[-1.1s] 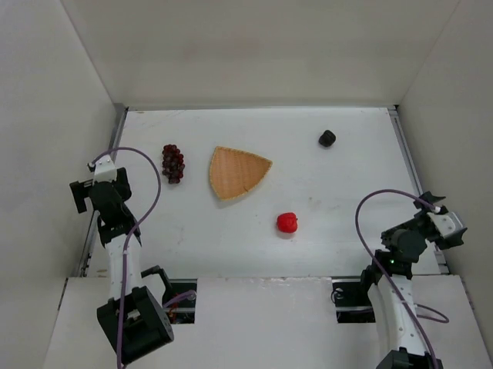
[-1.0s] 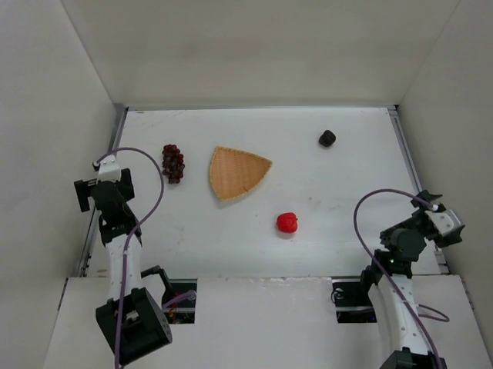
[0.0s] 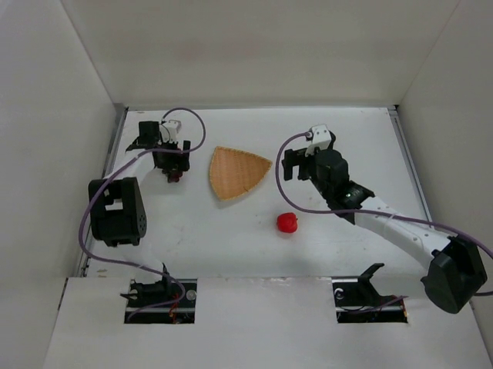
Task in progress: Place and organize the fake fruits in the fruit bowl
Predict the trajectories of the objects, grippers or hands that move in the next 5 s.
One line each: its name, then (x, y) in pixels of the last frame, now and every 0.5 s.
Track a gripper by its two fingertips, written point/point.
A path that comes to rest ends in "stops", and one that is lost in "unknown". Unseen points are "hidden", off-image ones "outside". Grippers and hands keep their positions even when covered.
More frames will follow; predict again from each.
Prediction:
dark red grape bunch: (173, 164) (184, 155) (231, 137) (235, 160) stops
red apple: (287, 223) (287, 223) (287, 223) (287, 223) hidden (233, 174) (225, 179) (232, 180) (241, 179) stops
robot's left gripper: (165, 164)/(189, 167) (174, 163)/(178, 164) (228, 142)/(235, 147) (229, 155)/(242, 165) (214, 147)/(234, 160) (177, 142)/(200, 150) (166, 141)/(190, 148) (152, 147)/(176, 151) (151, 152)/(174, 156) (144, 153)/(167, 156) (141, 153)/(165, 155)
robot's right gripper: (282, 160)/(309, 153) (273, 180)/(298, 175) (273, 213)/(296, 208) (274, 226)/(298, 222) (274, 229)/(292, 226) (224, 177)/(241, 172) (226, 179)/(249, 169) (319, 117)/(341, 127) (319, 131)/(337, 145) (325, 131)/(338, 143) (319, 135)/(329, 142)

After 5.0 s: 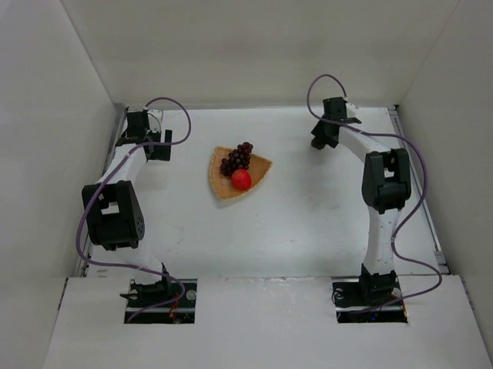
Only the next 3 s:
dark avocado: (319, 141) (240, 152) (227, 172) (224, 178) stops
robot's left gripper: (141, 153)/(165, 155) (138, 148)/(162, 151) (137, 150)/(163, 153) (137, 149)/(162, 152) (133, 147)/(161, 149) (129, 149)/(157, 149) (128, 148)/(157, 148)
robot's right gripper: (316, 135)/(327, 142) (221, 157)/(235, 155) (220, 169)/(233, 165) (211, 183)/(233, 172) (259, 145)/(284, 141) (342, 167)/(367, 178) (339, 173)/(363, 184)

